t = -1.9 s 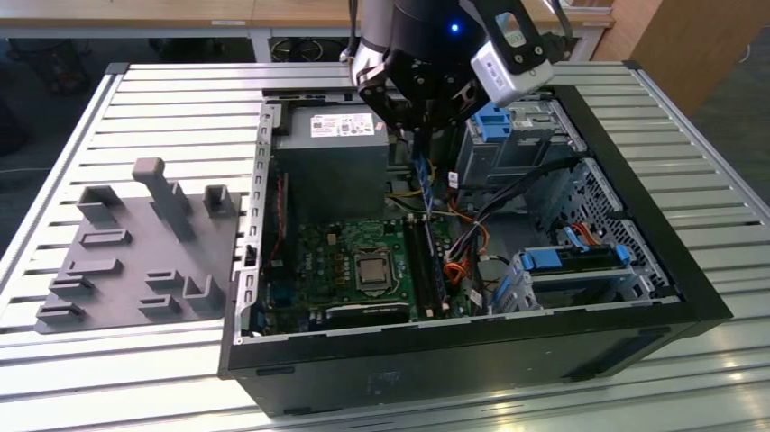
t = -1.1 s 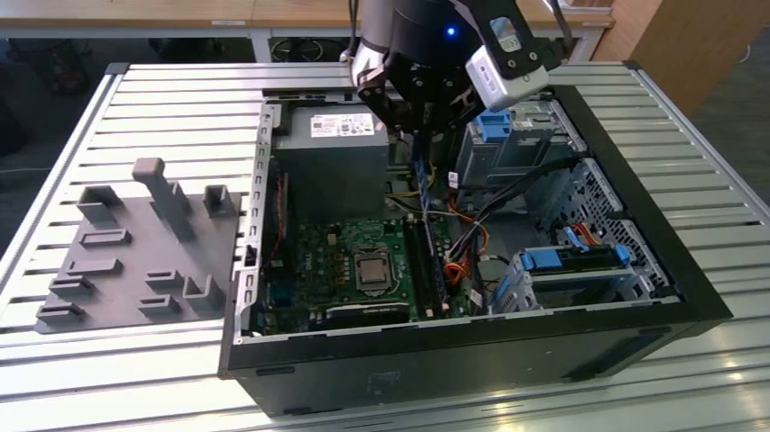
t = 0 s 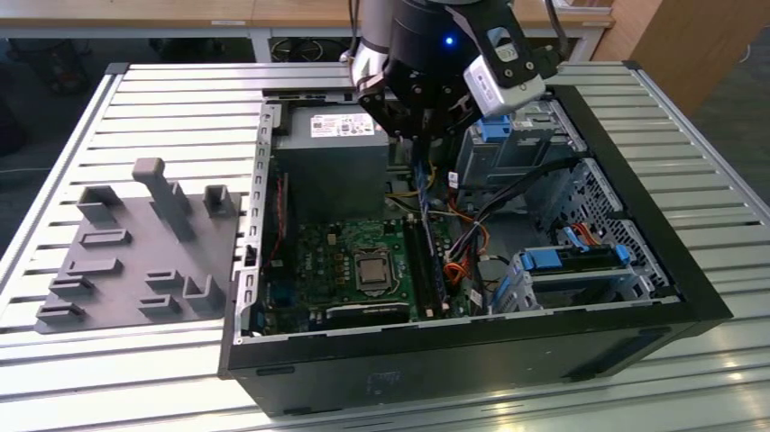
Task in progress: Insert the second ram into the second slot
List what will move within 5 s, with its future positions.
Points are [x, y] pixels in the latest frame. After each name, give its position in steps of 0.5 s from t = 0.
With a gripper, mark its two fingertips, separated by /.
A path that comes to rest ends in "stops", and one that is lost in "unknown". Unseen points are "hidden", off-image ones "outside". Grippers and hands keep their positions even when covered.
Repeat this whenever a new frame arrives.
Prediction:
RAM stick: [422, 191] [422, 193] [422, 195] [422, 196] [422, 198] [422, 201] [422, 204] [421, 207] stops
gripper: [422, 161]/[418, 161] [421, 164]/[418, 164] [421, 165]/[418, 165] [421, 167]/[417, 167] [420, 170]/[417, 170] [420, 173]/[416, 173] [419, 176]/[416, 176] [419, 178]/[416, 178] [419, 180]/[416, 180] stops

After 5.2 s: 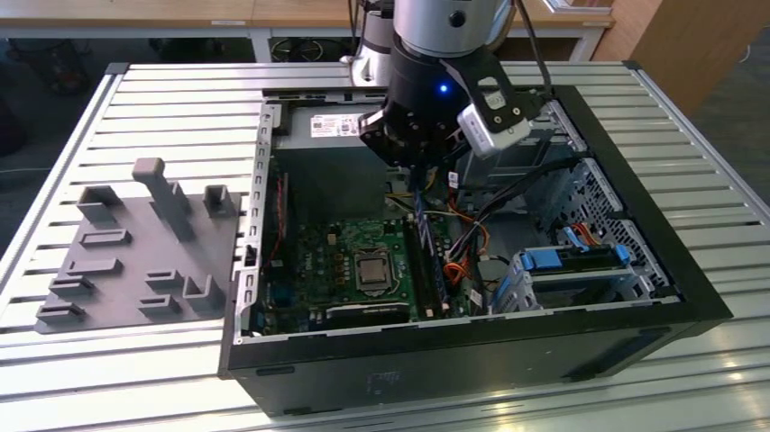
RAM stick: [421, 214] [421, 215] [421, 216] [421, 218] [421, 219] [421, 222] [420, 223] [420, 225] [420, 228] stops
gripper: [419, 186]/[415, 186] [418, 188]/[415, 188] [418, 190]/[415, 190] [418, 191]/[415, 191] [419, 193]/[416, 193] [419, 195]/[416, 195] [419, 198]/[415, 198] [418, 200]/[415, 200] [418, 203]/[414, 204] stops

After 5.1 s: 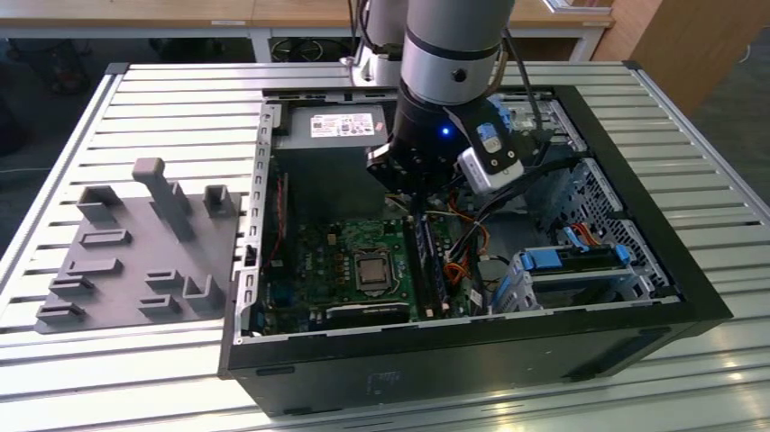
gripper: [419, 210]/[416, 210] [421, 211]/[418, 212] [422, 213]/[419, 214] [424, 216]/[421, 216] [423, 219]/[420, 219] [423, 221]/[420, 221] [423, 222]/[420, 222] stops

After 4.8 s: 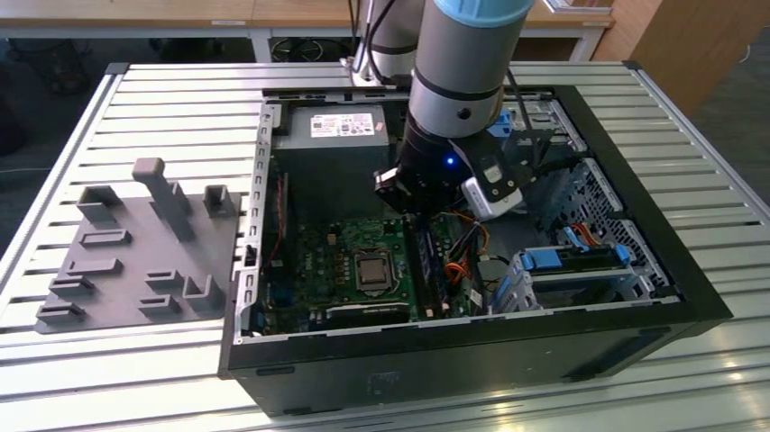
gripper: [423, 227]/[420, 227] [422, 228]/[419, 228] [422, 229]/[419, 229] [422, 229]/[419, 229] [422, 230]/[419, 230] [422, 232]/[419, 232] [422, 234]/[419, 234] [423, 236]/[420, 236] [423, 239]/[420, 239] stops

